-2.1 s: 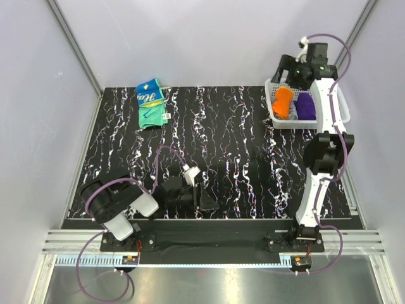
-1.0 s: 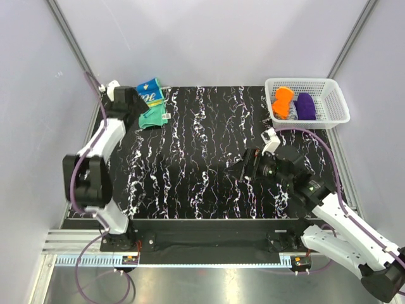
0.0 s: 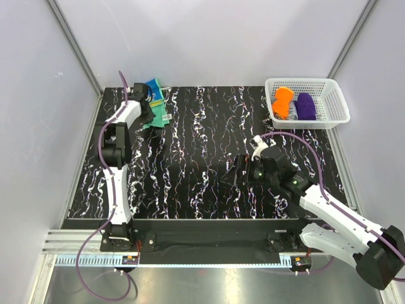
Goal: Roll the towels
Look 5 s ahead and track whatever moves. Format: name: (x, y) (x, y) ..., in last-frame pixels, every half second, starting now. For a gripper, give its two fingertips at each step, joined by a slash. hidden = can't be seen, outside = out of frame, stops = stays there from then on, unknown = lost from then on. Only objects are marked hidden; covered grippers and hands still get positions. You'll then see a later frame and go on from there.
blue and green crocodile towel: (153, 105) (168, 120) (192, 145) (198, 151) (198, 151) (197, 150) (188, 144) (182, 140) stops
robot's left gripper: (150, 123)/(150, 123) (172, 138)/(172, 138) (207, 171)/(219, 166) (187, 133)/(203, 131) (182, 151)/(193, 151) (187, 145)/(187, 145) (123, 117)/(139, 109) (127, 134)/(144, 123) (138, 143)/(155, 133) stops
robot's right gripper: (222, 179)/(238, 180) (228, 179)/(244, 180) (230, 172)/(246, 177) (226, 157)/(238, 163) (228, 160)/(241, 166) (230, 167)/(243, 172) (228, 169)/(241, 174) (215, 162)/(227, 167) (214, 159)/(224, 164) (217, 155)/(225, 159) (223, 156)/(224, 157)

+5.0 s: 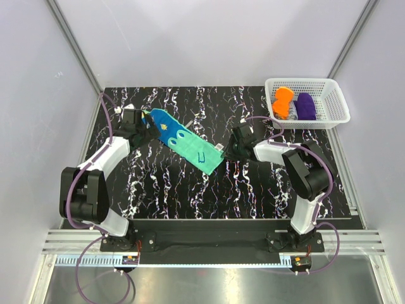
blue and green crocodile towel: (182, 140) (185, 141) (175, 147) (173, 179) (172, 186) (172, 186) (172, 186) (188, 168) (201, 118) (195, 166) (194, 170)
robot's left gripper: (140, 144)/(158, 135) (140, 143)/(157, 134) (129, 147)/(148, 136) (130, 157)/(147, 147) (155, 149)/(174, 146) (155, 149)/(167, 149) (160, 149)/(160, 149) (156, 122)/(156, 122) (149, 95)/(149, 95) (140, 172)/(140, 172) (138, 179)/(143, 175)
robot's right gripper: (223, 156)/(224, 157) (228, 156)/(228, 156) (175, 193)/(175, 193) (203, 221)/(203, 221) (204, 221)/(204, 221) (207, 223)/(207, 223) (208, 223)/(208, 223) (225, 173)/(225, 173) (251, 111)/(251, 111) (250, 183)/(250, 183) (245, 184)/(258, 189)

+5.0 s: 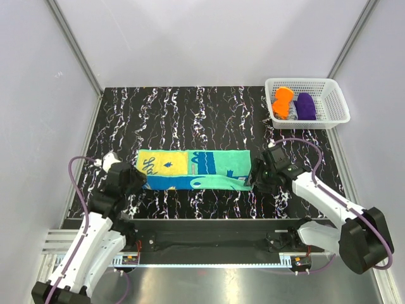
robot's left gripper: (137, 180)/(144, 175) (133, 182)/(144, 172) (136, 177)/(136, 176) (133, 174)/(133, 174) (123, 179)/(138, 166) (130, 175)/(140, 166) (134, 175)/(142, 169) (138, 172)/(140, 171) (140, 171)/(140, 171) (130, 156)/(130, 156) (116, 134)/(116, 134)
robot's right gripper: (245, 184)/(259, 190) (246, 173)/(260, 180) (242, 179)/(245, 180) (235, 205)/(235, 205) (231, 198)/(248, 199) (237, 191)/(255, 192) (237, 192)/(252, 191) (239, 188)/(243, 188) (241, 190)/(241, 190) (243, 169)/(243, 169) (258, 139)/(258, 139)

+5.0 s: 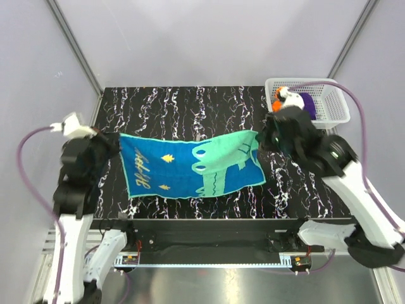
blue and green crocodile towel: (192, 166) (194, 163) (195, 159) (196, 158) (196, 158) (196, 158) (196, 158) (196, 157) (201, 160) (204, 161) (205, 162)
robot's left gripper: (119, 133)/(119, 133) (142, 149)/(142, 149) (141, 131)/(143, 130) (123, 133)/(140, 121) (130, 183)/(143, 170) (135, 187)/(146, 177) (139, 182)/(144, 177) (142, 180)/(142, 180) (140, 179)/(140, 179) (137, 184)/(144, 176) (146, 182)/(146, 181)
robot's right gripper: (257, 137)/(257, 137) (243, 143)/(243, 143) (246, 129)/(261, 132) (246, 130)/(261, 134) (248, 171)/(262, 178) (248, 171)/(261, 178) (247, 175)/(259, 183) (247, 173)/(250, 176) (254, 179)/(254, 179) (257, 181)/(257, 181) (257, 182)/(257, 182)

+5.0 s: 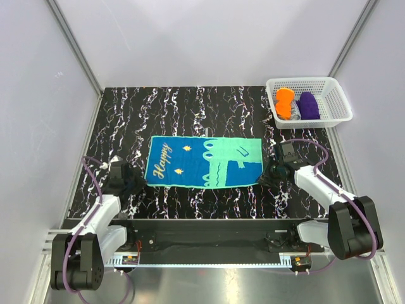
blue and green crocodile towel: (205, 162) (205, 161) (204, 155) (204, 150) stops
robot's left gripper: (146, 182)/(146, 181) (145, 179)/(145, 179) (142, 160)/(142, 160) (145, 143)/(145, 143) (149, 138)/(149, 138) (140, 133)/(152, 124) (165, 146)/(180, 141) (184, 158)/(199, 156) (197, 158)/(211, 156) (202, 158)/(217, 157) (203, 158)/(217, 157)
robot's right gripper: (257, 182)/(257, 182) (258, 182)/(258, 182) (257, 163)/(257, 163) (254, 148)/(255, 148) (254, 146)/(254, 146) (256, 136)/(272, 142) (254, 162)/(267, 169) (252, 161)/(260, 165) (258, 161)/(262, 164) (264, 163)/(265, 163) (254, 157)/(254, 157)

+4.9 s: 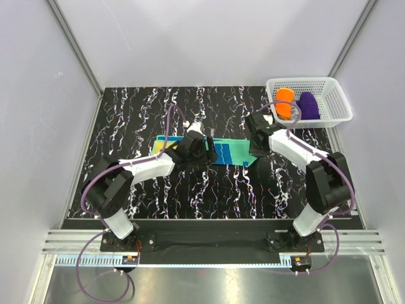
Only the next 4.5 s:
blue and green crocodile towel: (206, 151) (202, 152) (199, 152) (198, 152) (198, 152) (198, 152) (198, 152) (199, 152) (197, 152) (194, 151)
robot's left gripper: (203, 158)/(217, 157) (191, 159)/(205, 155) (187, 158)/(201, 154) (186, 156)/(199, 152) (181, 155)/(195, 151) (204, 152)/(213, 150) (225, 152)/(233, 152) (230, 160)/(237, 160) (231, 160)/(236, 160) (226, 159)/(231, 159)
robot's right gripper: (256, 156)/(256, 156) (239, 163)/(239, 163) (228, 165)/(228, 165) (219, 170)/(227, 167) (210, 158)/(228, 154) (241, 157)/(256, 163) (239, 157)/(249, 164) (239, 159)/(243, 162) (239, 159)/(240, 160) (231, 158)/(232, 159)

